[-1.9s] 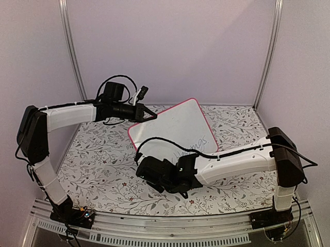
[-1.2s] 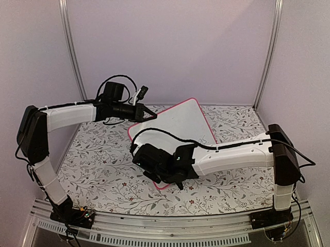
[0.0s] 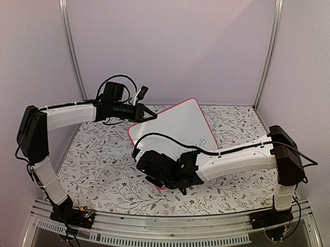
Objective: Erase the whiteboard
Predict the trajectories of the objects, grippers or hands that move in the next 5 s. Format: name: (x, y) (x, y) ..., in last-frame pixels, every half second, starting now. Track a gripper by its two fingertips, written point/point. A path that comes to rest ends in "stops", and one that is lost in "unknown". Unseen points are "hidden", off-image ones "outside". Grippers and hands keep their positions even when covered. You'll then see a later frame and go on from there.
robot's right gripper: (153, 168)/(156, 163) (154, 168)/(157, 164) (150, 160)/(153, 155) (152, 160)/(156, 156) (153, 164)/(157, 160) (155, 167)/(159, 164) (157, 170)/(161, 167) (159, 174)/(163, 170) (162, 179)/(166, 175) (166, 182)/(169, 179) (163, 165)/(166, 162)

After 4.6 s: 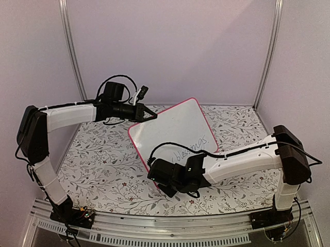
red and black eraser: hidden hidden hidden hidden hidden (163, 155) (162, 160) (160, 167) (162, 168) (163, 164) (161, 158)
robot's right gripper: (166, 180)/(169, 177) (158, 165)/(162, 161) (159, 175)/(162, 171) (165, 184)/(168, 180) (168, 166)/(172, 163) (163, 152)/(167, 150) (161, 157)/(166, 155) (160, 167)/(164, 165) (161, 175)/(165, 172) (164, 161)/(168, 158) (161, 158)/(165, 155)

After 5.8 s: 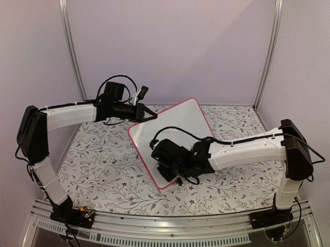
red and black eraser: (163, 168) (166, 171) hidden hidden (171, 153) (171, 153) (172, 160) (174, 166) (175, 170) hidden (166, 155)
robot's right gripper: (164, 166)/(168, 163) (167, 170)/(171, 167) (168, 171)/(172, 168) (173, 177)/(176, 174) (172, 155)/(176, 152) (172, 152)/(176, 149) (174, 162)/(178, 159) (174, 165)/(178, 162) (176, 172)/(180, 169) (175, 169)/(179, 166) (167, 155)/(170, 152)

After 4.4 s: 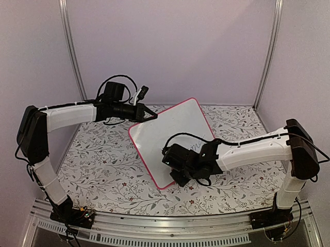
red and black eraser: hidden (166, 155) (166, 155) (169, 154) (172, 153) (177, 157) (179, 153) (180, 148) (182, 146) stops
robot's right gripper: (178, 172)/(181, 169) (166, 154)/(170, 151) (166, 155)/(170, 151) (171, 152)/(175, 150) (172, 152)/(176, 150) (176, 162)/(180, 159) (180, 152)/(184, 149) (180, 148)/(184, 146) (181, 145)/(185, 142) stops

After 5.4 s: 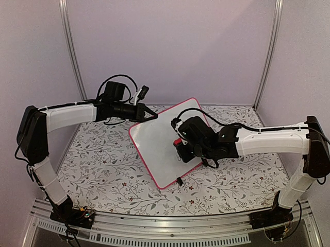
red and black eraser: (180, 147) (178, 154) (174, 159) (172, 168) (175, 164) (178, 149) (178, 151) (178, 156) (180, 159) (181, 160) (183, 157)
robot's right gripper: (179, 147)/(183, 145) (177, 154)/(181, 151) (170, 159)/(174, 156) (170, 167)/(174, 164) (176, 171)/(179, 167) (180, 141)/(184, 138) (177, 150)/(181, 147) (177, 156)/(181, 153) (179, 159)/(183, 156) (181, 163)/(185, 161) (186, 169)/(190, 166)

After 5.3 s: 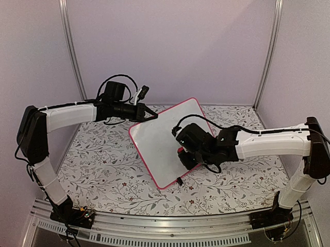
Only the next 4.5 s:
red and black eraser: (184, 155) (184, 148) (186, 155) (191, 163) (187, 152) (186, 146) (186, 150) (189, 154) (192, 158) (194, 162)
robot's right gripper: (184, 155)/(188, 152) (181, 145)/(185, 142) (186, 156)/(190, 153) (191, 164)/(195, 161) (186, 146)/(190, 143) (186, 146)/(190, 144) (185, 150)/(189, 147) (188, 154)/(192, 151) (191, 158)/(195, 156) (195, 163)/(199, 160)

